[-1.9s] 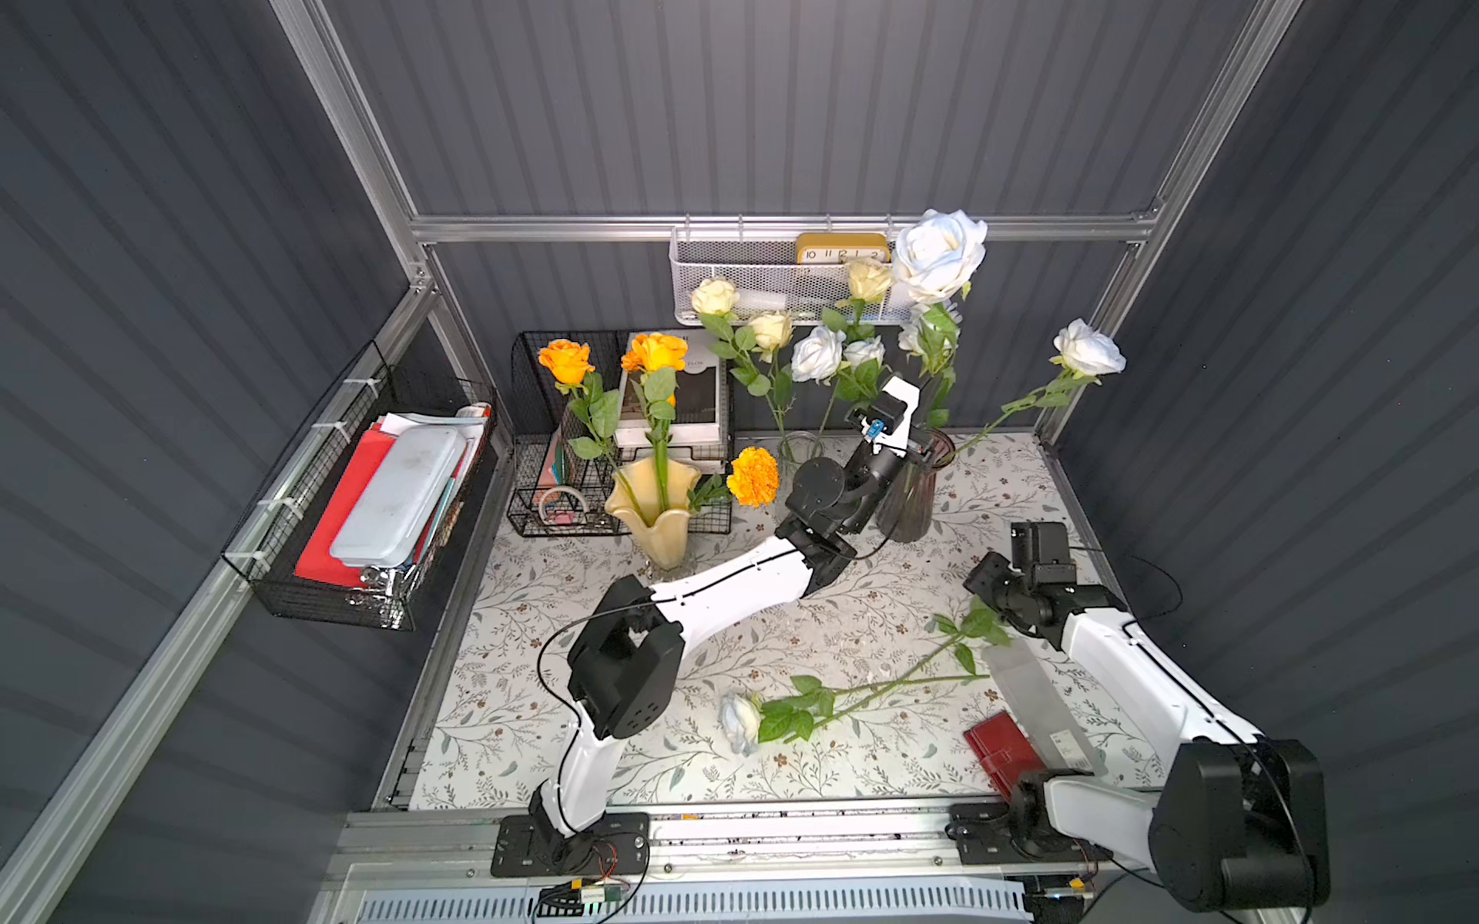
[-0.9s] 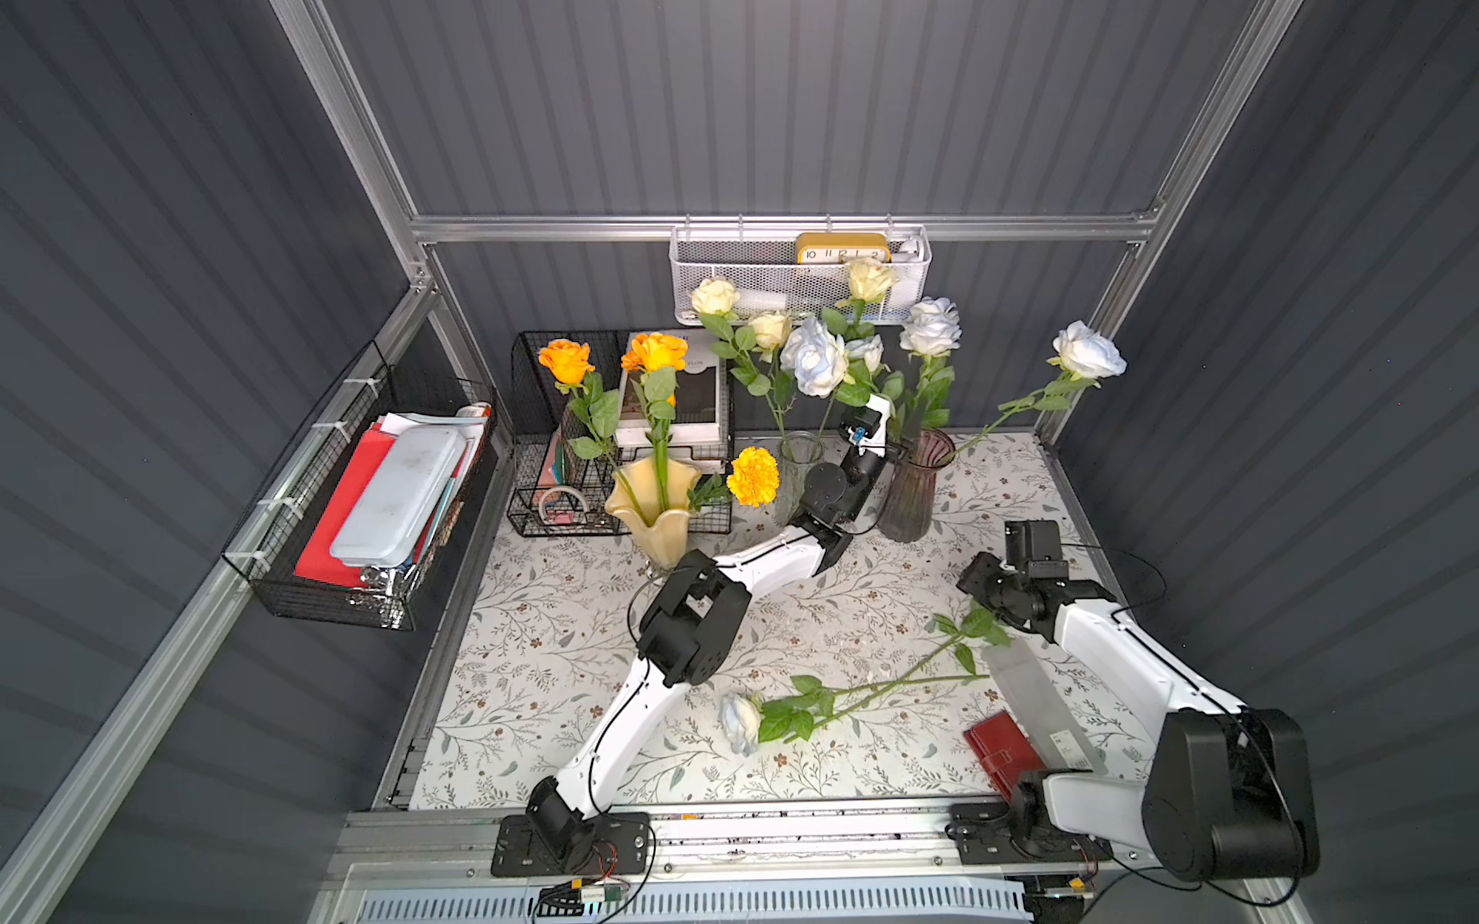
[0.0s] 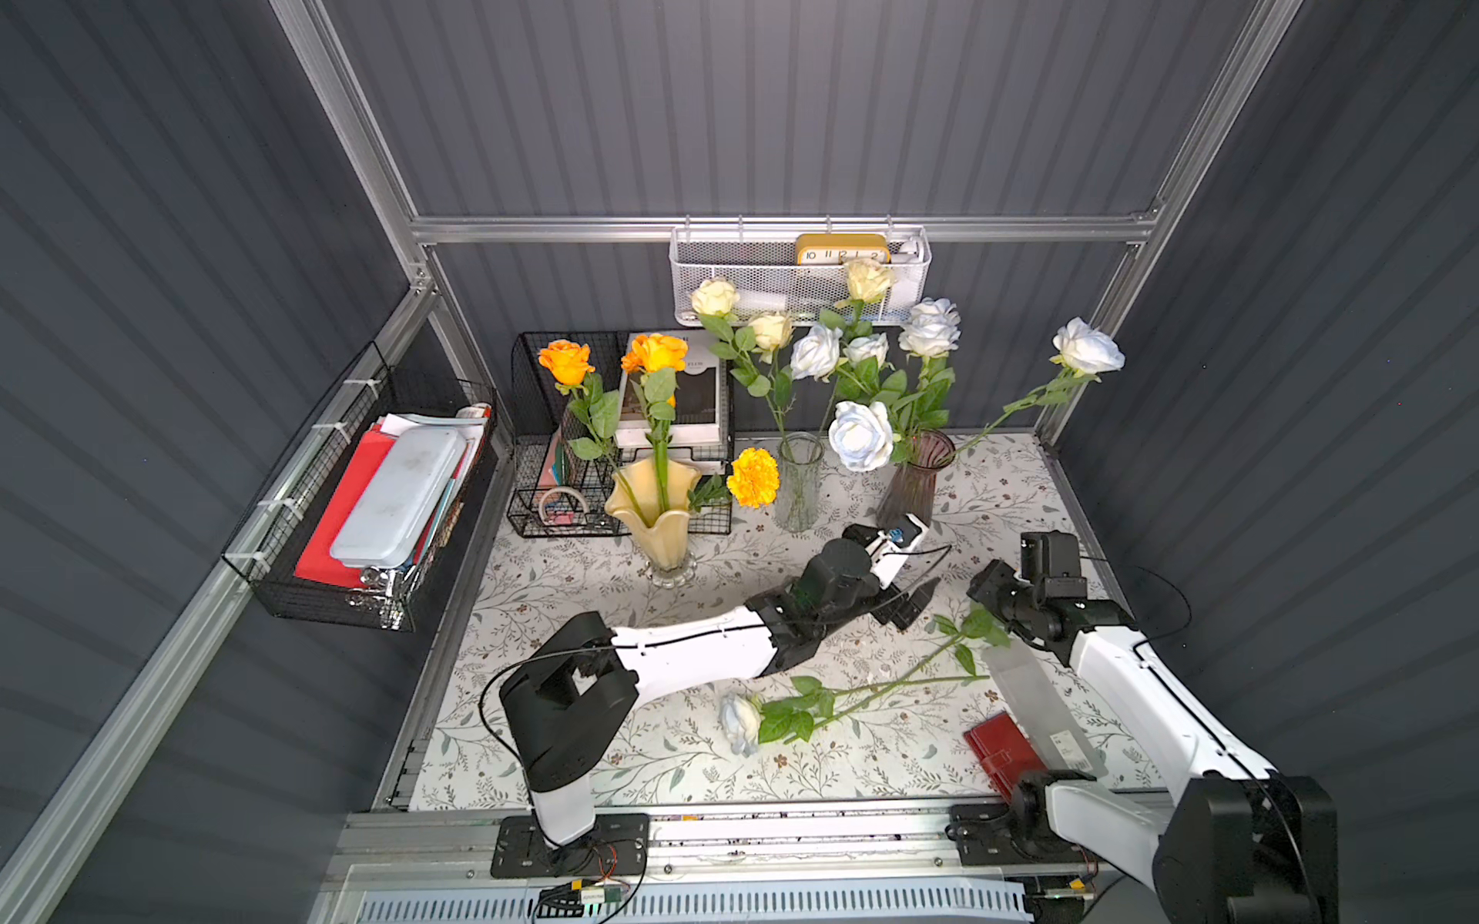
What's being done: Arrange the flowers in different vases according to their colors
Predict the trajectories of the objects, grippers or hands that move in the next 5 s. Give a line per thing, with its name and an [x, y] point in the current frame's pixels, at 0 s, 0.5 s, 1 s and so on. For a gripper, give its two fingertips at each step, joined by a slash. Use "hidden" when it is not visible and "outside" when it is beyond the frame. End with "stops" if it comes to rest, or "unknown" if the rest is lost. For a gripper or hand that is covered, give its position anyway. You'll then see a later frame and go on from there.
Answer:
large white rose: [887, 450] [938, 480] [1001, 480] stops
orange rose: [931, 649] [931, 649] [931, 649] [934, 642] [936, 604] [938, 567] [827, 473] [687, 365] [608, 314] [622, 346] [635, 379]
white rose: [834, 702] [834, 702] [834, 702] [834, 700] [828, 678] [822, 656] stops
robot's left gripper: [890, 533]/[936, 580] [924, 598]/[950, 646] [918, 623]/[938, 664] [921, 638]/[931, 658] [904, 639]/[905, 641] [896, 589]/[897, 591] [842, 602]/[844, 604] [670, 500]/[673, 502] [582, 318]/[585, 318] [619, 316]/[621, 317] [642, 395]/[660, 398]
robot's right gripper: [976, 580]/[1002, 599] [1002, 588]/[1027, 610] [1005, 589]/[1031, 612] [1002, 590]/[1028, 612] [1001, 590]/[1026, 612] [1023, 576]/[1049, 600] [1022, 582]/[1046, 606] [1005, 576]/[1029, 598] [965, 588]/[987, 606] [911, 616]/[936, 626] [853, 645]/[880, 637]

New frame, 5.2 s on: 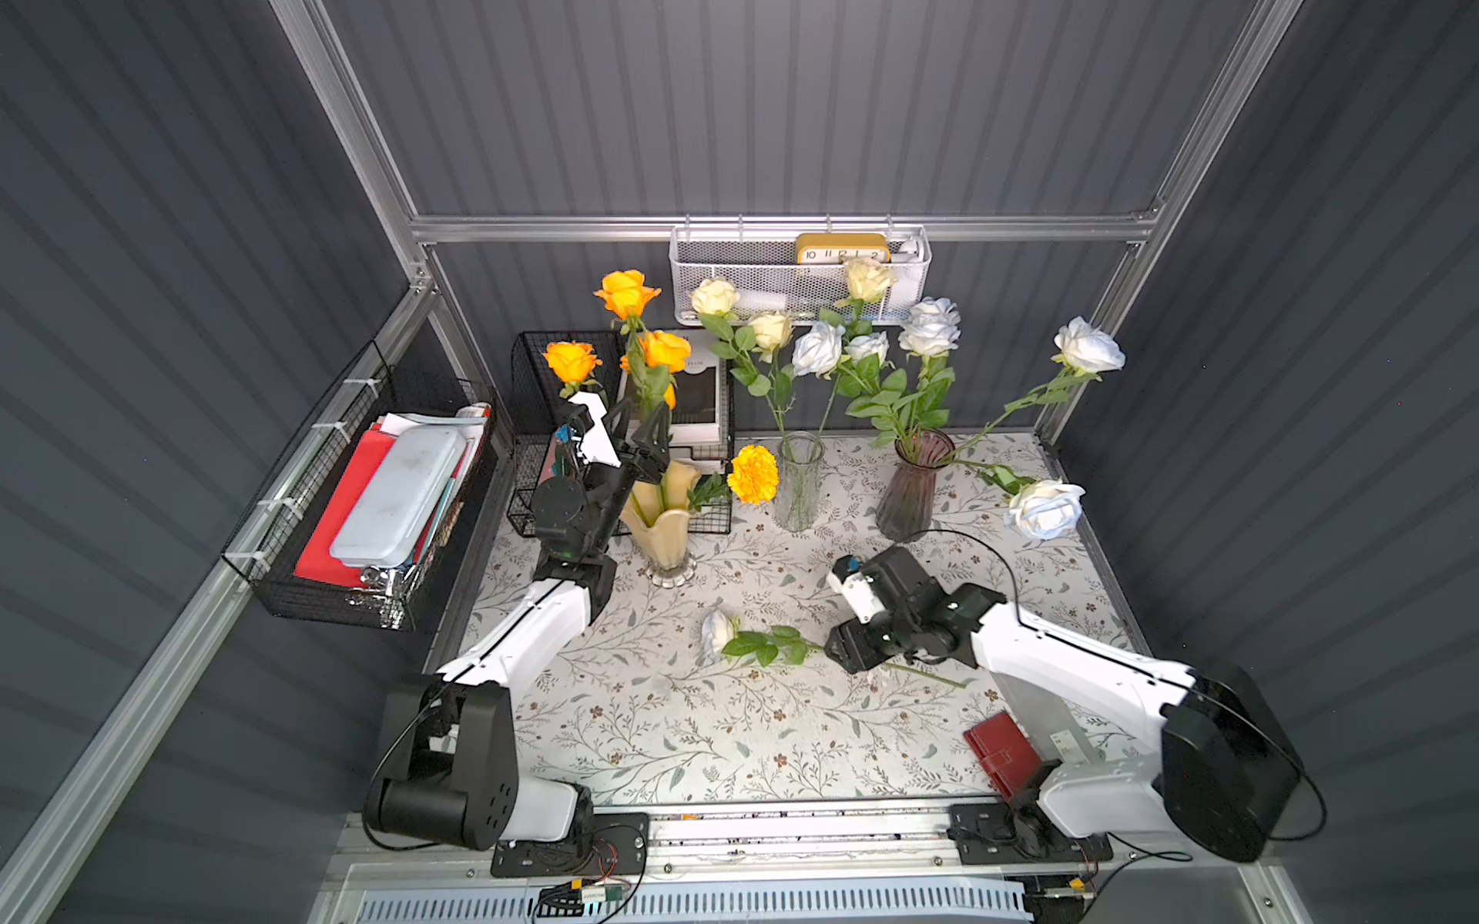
orange rose: [640, 393] [612, 402] stops
white rose: [820, 651] [820, 651] [820, 651] [818, 651] [830, 642] [816, 644] [924, 393] [917, 284] [950, 307] [913, 402] [910, 411]
robot's left gripper: [630, 401]/[665, 407] [608, 425]/[650, 430] [614, 444]/[656, 451] [627, 457]/[669, 465] [622, 453]/[666, 461] [594, 436]/[644, 445] [569, 438]/[630, 445] [572, 448]/[633, 455] [580, 456]/[641, 463] [583, 461]/[644, 467] [572, 476]/[636, 479]
robot's right gripper: [825, 653]/[852, 636] [820, 668]/[841, 641] [814, 659]/[830, 637] [816, 650]/[818, 649] [824, 642]/[825, 640] [822, 646]/[823, 643] [904, 439]/[907, 437] [919, 295]/[922, 294] [946, 305]/[949, 305] [914, 345]/[953, 341] [901, 394]/[967, 377]

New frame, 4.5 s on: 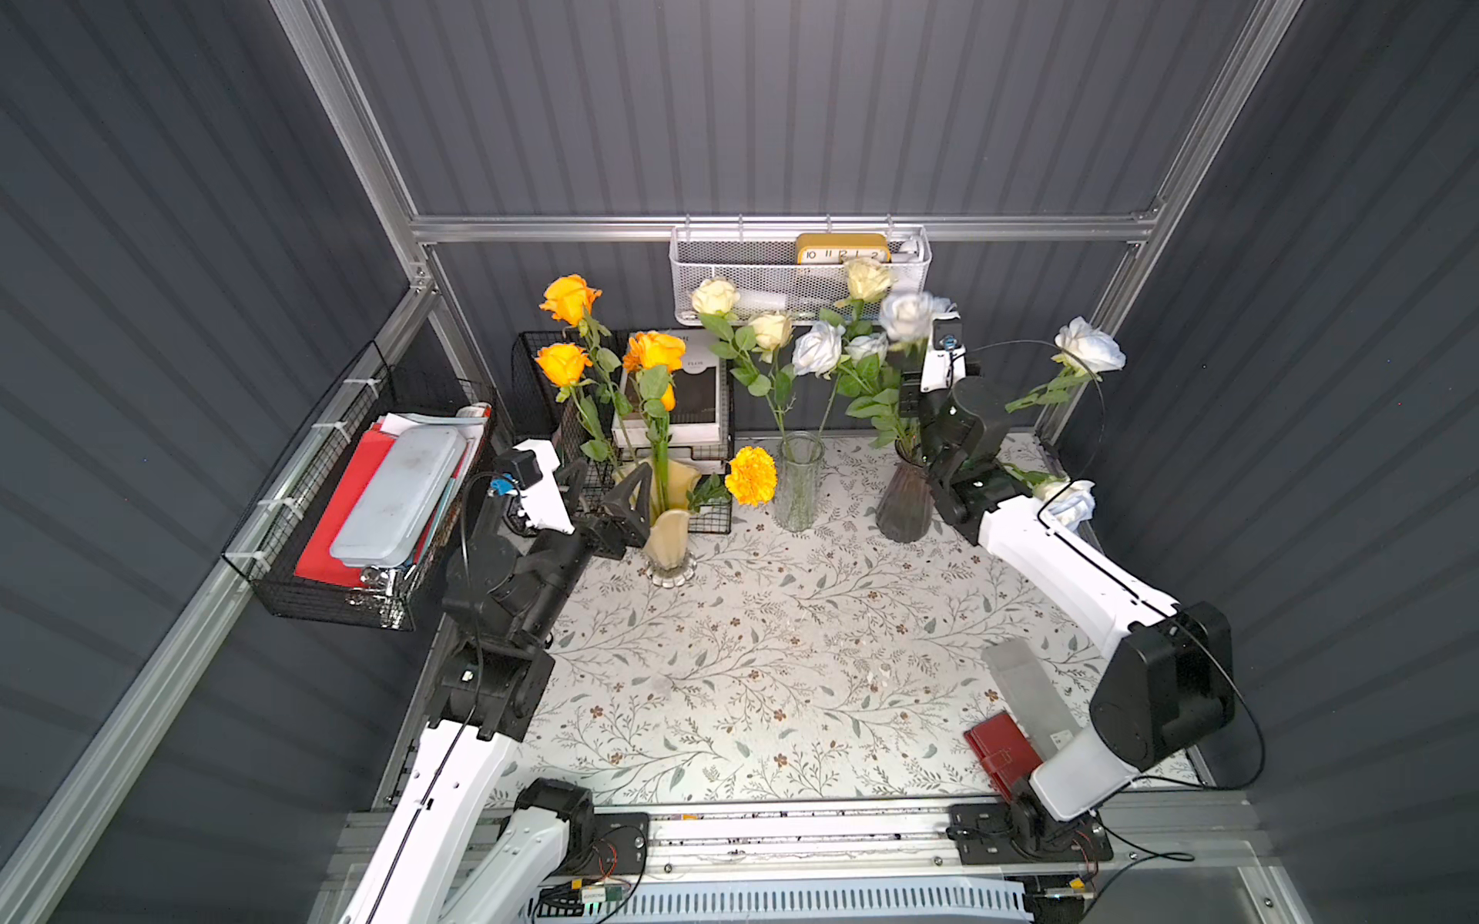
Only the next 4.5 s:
robot's left gripper: [583, 461]/[644, 467] [572, 476]/[636, 479] [600, 571]/[653, 552] [530, 562]/[583, 526] [515, 562]/[568, 533] [517, 544]/[570, 521] stops
robot's right gripper: [914, 345]/[953, 341] [901, 394]/[967, 377] [848, 601]/[905, 579] [937, 588]/[998, 599] [963, 567]/[1025, 576] [958, 561]/[1015, 569] [965, 542]/[1021, 553] stops

